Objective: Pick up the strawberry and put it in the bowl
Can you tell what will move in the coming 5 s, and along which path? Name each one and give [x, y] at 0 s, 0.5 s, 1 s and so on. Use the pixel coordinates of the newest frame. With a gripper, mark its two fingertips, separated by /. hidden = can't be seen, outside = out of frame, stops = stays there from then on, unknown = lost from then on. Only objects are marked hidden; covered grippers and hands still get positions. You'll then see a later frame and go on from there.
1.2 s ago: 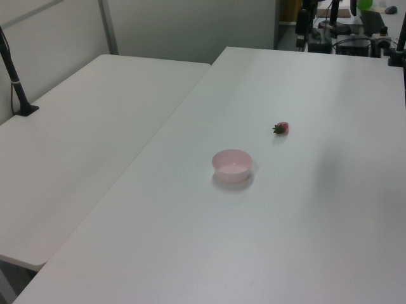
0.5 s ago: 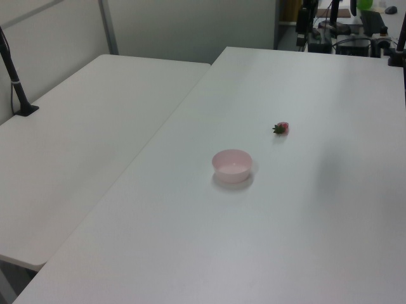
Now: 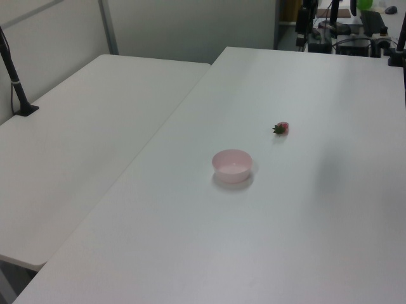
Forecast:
red strawberry: [281, 128] [281, 128] [281, 128] [281, 128] [281, 128] [281, 128] [279, 127] [269, 127] [248, 134] [235, 158] [227, 170]
gripper: [307, 33]/[300, 46] [307, 34]/[300, 46] [314, 33]/[306, 45] [331, 36]/[324, 48] [307, 81]/[288, 91] [299, 126]/[274, 128] [286, 130]/[274, 131] [274, 126]/[262, 127] [250, 132]/[238, 133] [239, 146]/[223, 148] [240, 137]/[213, 138]

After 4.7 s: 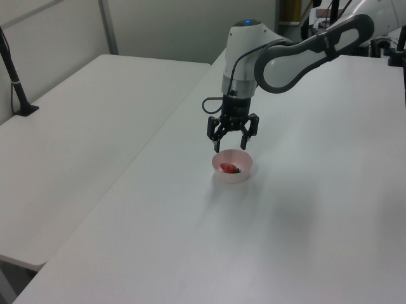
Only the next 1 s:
gripper: [241, 150]/[218, 152] [253, 102]/[225, 104] [302, 42]/[275, 47]

